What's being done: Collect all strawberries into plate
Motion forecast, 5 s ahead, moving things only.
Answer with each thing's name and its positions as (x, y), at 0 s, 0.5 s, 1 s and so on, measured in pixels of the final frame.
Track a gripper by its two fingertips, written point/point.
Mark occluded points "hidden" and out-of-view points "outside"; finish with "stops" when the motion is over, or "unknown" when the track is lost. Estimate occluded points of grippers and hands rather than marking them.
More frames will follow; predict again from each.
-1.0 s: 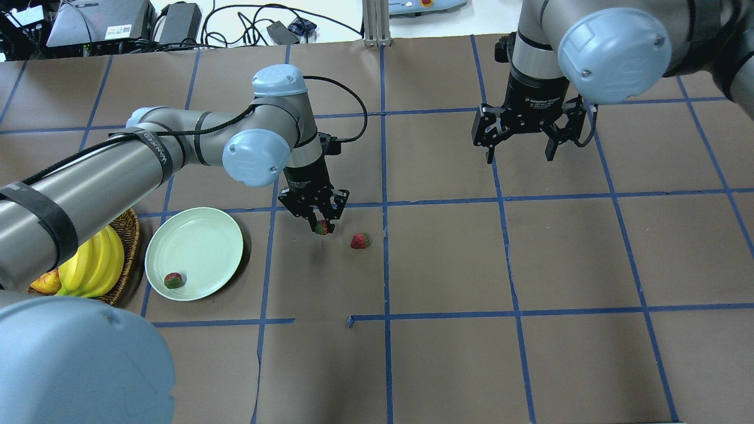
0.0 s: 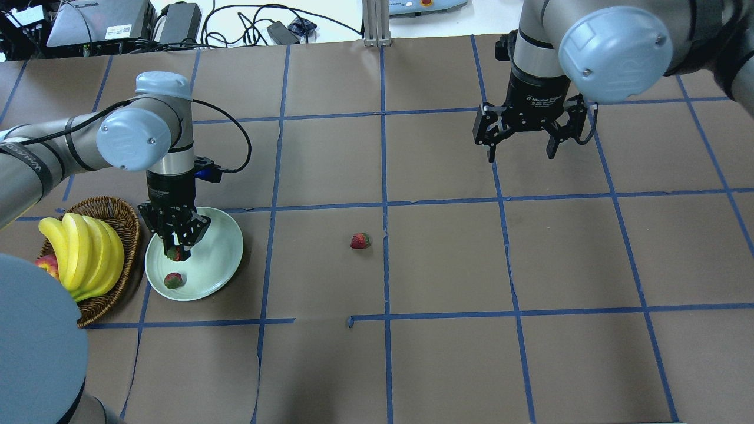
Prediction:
red strawberry: (176, 252) (164, 258) stops
red strawberry: (359, 240) (359, 240) (359, 240) (359, 240) (359, 240) (359, 240) (359, 240) (355, 233) (284, 201) (223, 203) (200, 236)
robot's left gripper: (172, 255)/(185, 259) (166, 244)/(197, 252) (217, 214)/(260, 216) (290, 222)/(333, 215) (329, 235)/(370, 225) (340, 244)/(377, 235) (352, 246)/(370, 242) (341, 231)/(358, 228) (279, 207)/(296, 205) (188, 215)/(206, 218) (182, 244)/(199, 247)

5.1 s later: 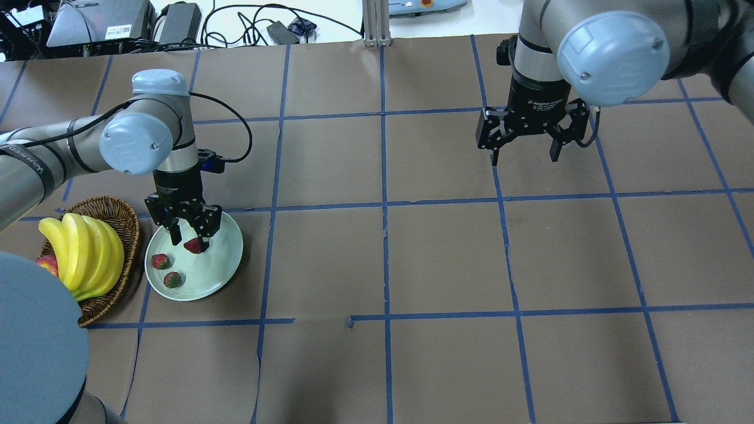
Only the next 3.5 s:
red strawberry: (196, 245) (188, 236) (184, 228) stops
robot's left gripper: (182, 245)/(202, 249) (177, 230)/(218, 237) (164, 181)/(210, 188) (163, 144)/(215, 148) (175, 145)/(229, 145) (166, 141)/(226, 138) (173, 146)/(233, 142) (187, 155)/(243, 150)
robot's right gripper: (496, 162)/(550, 158) (496, 162)/(550, 158) (504, 156)/(560, 151) (509, 144)/(568, 140) (507, 147)/(568, 143) (504, 147)/(565, 144) (501, 137)/(563, 135) (503, 130)/(566, 127)

